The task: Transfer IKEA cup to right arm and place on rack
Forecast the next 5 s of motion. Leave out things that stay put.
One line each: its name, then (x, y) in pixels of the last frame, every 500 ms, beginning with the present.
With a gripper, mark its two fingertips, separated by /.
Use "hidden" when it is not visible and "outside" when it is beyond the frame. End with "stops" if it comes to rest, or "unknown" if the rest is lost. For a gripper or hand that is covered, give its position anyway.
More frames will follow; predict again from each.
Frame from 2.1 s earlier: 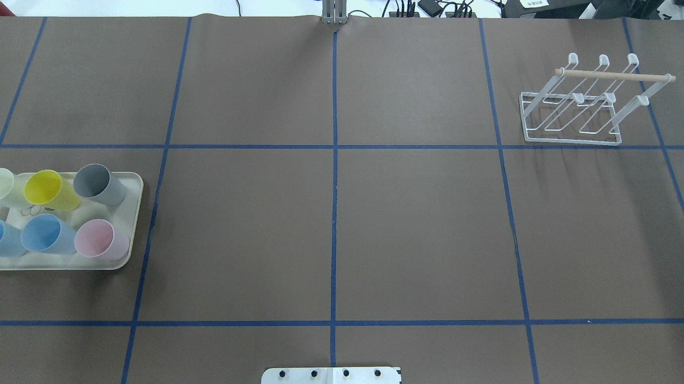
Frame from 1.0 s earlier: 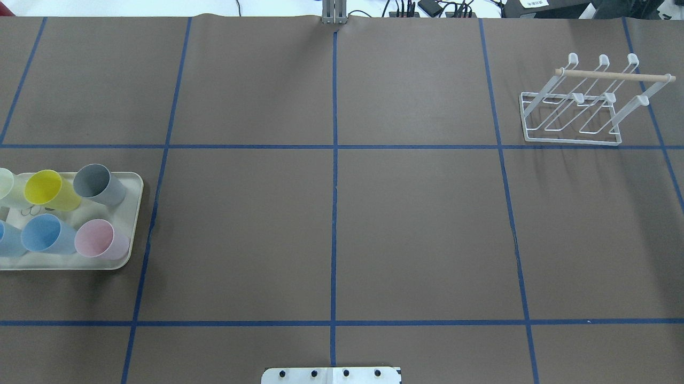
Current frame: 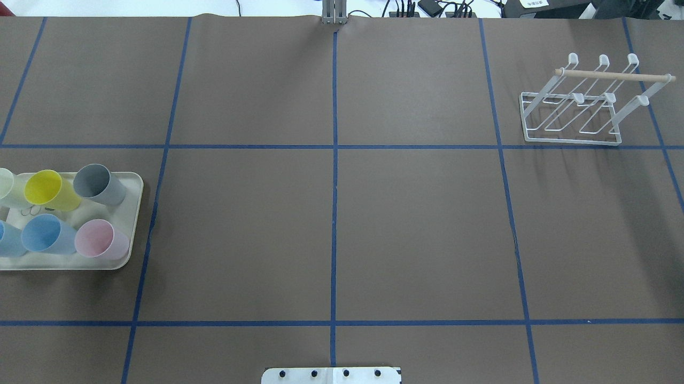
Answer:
white plastic cup: (11, 189) (11, 189) (11, 189) (11, 189) (11, 189) (11, 189) (11, 189) (12, 188) (10, 169) (4, 124) (19, 82)
robot's left gripper: outside outside outside outside outside outside outside/(4, 185) outside/(3, 188) outside outside outside
robot's right gripper: outside outside (659, 98)/outside (622, 84)/(659, 75) (592, 63)/(633, 59) (554, 58)/(596, 57) (528, 57)/(571, 58) (508, 59)/(551, 60) (506, 59)/(550, 60) (495, 60)/(540, 62) (454, 60)/(501, 63)

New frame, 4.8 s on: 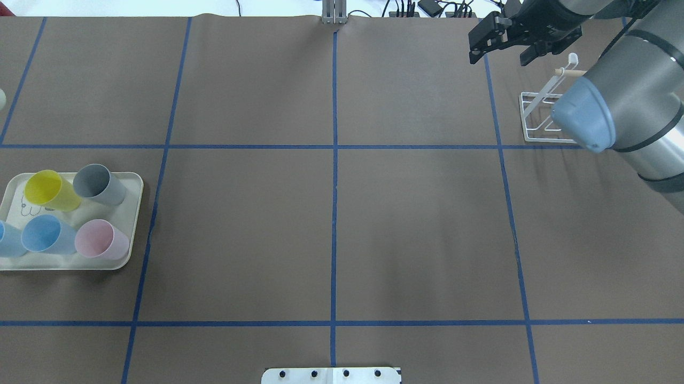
white plastic cup: (0, 99) (43, 61) (94, 36) (161, 40) (220, 44) (251, 39) (275, 36) (293, 40) (305, 44) (315, 46) (316, 45)
robot's left gripper: outside outside (99, 48)/(99, 48) (198, 63)/(198, 62) (214, 69)/(213, 68) (254, 65)/(254, 63) (277, 58)/(276, 56) (296, 66)/(296, 64) (311, 68)/(311, 67) (320, 69)/(320, 68) (322, 68)/(321, 67)
robot's right gripper: (472, 61)/(518, 63) (429, 51)/(477, 57) (375, 32)/(418, 54) (336, 22)/(371, 57) (323, 11)/(349, 54) (311, 12)/(333, 58) stops

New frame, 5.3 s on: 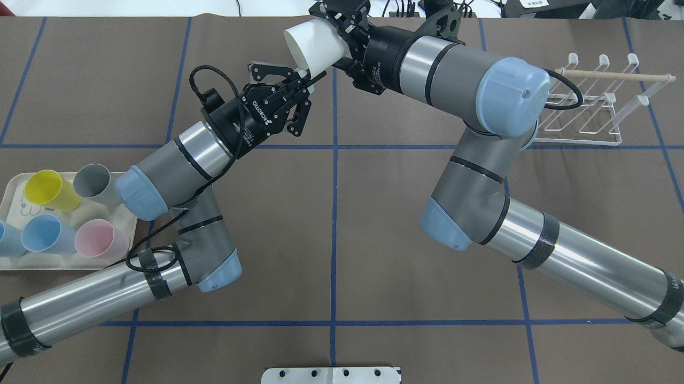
white plastic cup: (317, 45) (319, 48) (320, 51) (334, 32) (409, 8) (520, 12) (585, 34) (647, 57) (680, 75) (673, 85) (669, 86)
robot's left gripper: (323, 69)/(323, 67) (324, 70)/(324, 69) (328, 77)/(322, 64) (328, 98)/(303, 51) (327, 99)/(303, 51) (327, 104)/(315, 63) (326, 104)/(323, 70) (317, 92)/(320, 58) (314, 90)/(319, 56) (313, 91)/(318, 57) (310, 93)/(314, 60)
robot's right gripper: (314, 11)/(333, 59) (314, 10)/(333, 58) (316, 20)/(330, 53) (328, 3)/(341, 37) outside/(420, 0) outside (607, 2)/(631, 9) outside (677, 52)/outside (662, 67)/outside (652, 74)/outside

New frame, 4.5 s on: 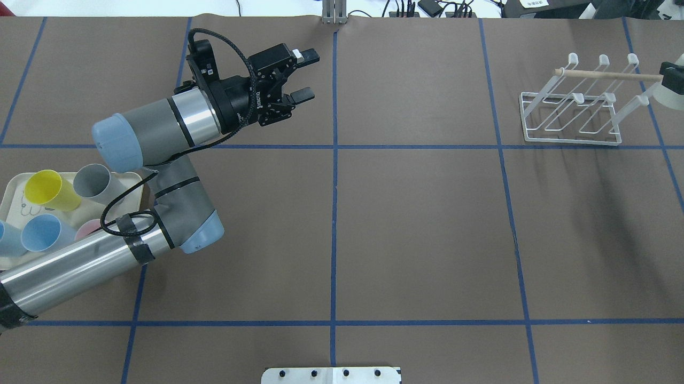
robot's left gripper: (313, 91)/(318, 57) (310, 93)/(314, 60) (309, 95)/(313, 61) (308, 96)/(312, 63) (306, 96)/(310, 64) (307, 97)/(311, 64) (307, 97)/(311, 64) (307, 97)/(311, 64) (307, 97)/(311, 64) (301, 101)/(304, 69) (291, 109)/(294, 78)
robot's right gripper: (663, 67)/outside (652, 74)/outside (649, 75)/(683, 68) (646, 76)/(680, 68) (640, 80)/(673, 73) (635, 77)/(668, 69) (636, 73)/(670, 65) (637, 71)/(671, 63) (646, 65)/(681, 58) (662, 60)/outside (665, 49)/outside

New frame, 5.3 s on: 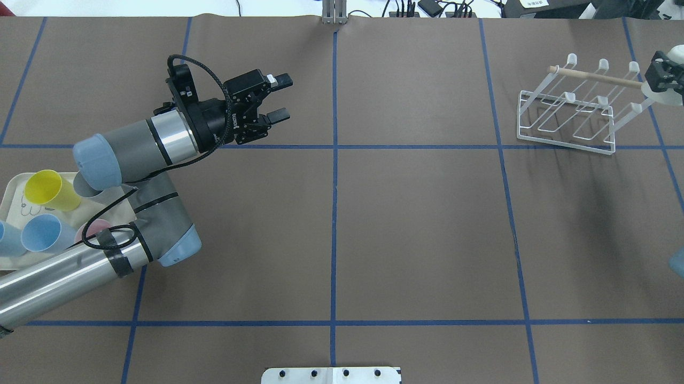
white plastic cup: (669, 77) (665, 83) (661, 89) (659, 91) (657, 91) (654, 94) (651, 97) (645, 94) (640, 88) stops
robot's left gripper: (289, 111)/(291, 81) (283, 114)/(285, 85) (281, 116)/(283, 86) (280, 116)/(282, 87) (278, 118)/(279, 89) stops
robot's right gripper: (657, 55)/outside (647, 67)/(683, 66) (644, 71)/(681, 71) (642, 72)/(679, 71) (639, 72)/(675, 71) (638, 75)/(674, 74) (636, 80)/(672, 79) (631, 78)/(666, 76) (623, 71)/(658, 69) (626, 70)/(662, 67) (628, 70)/(664, 68)

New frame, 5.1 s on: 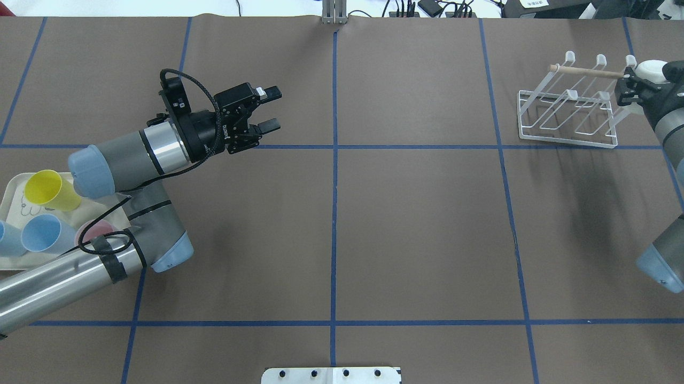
white plastic cup: (643, 86) (633, 110) (624, 107) stops
robot's left gripper: (280, 121)/(281, 93) (280, 121)/(281, 93) (280, 122)/(281, 93) (278, 123)/(279, 94) (210, 86)/(213, 55) (101, 45)/(111, 22) (17, 44)/(37, 34) outside outside/(7, 128) outside/(31, 168) (8, 168)/(39, 183)
robot's right gripper: (628, 71)/(664, 68) (633, 72)/(670, 68) (630, 71)/(680, 65) (642, 56)/outside (655, 39)/outside (638, 25)/(681, 33) (594, 11)/(626, 34) (562, 8)/(591, 38) (552, 15)/(581, 44) stops

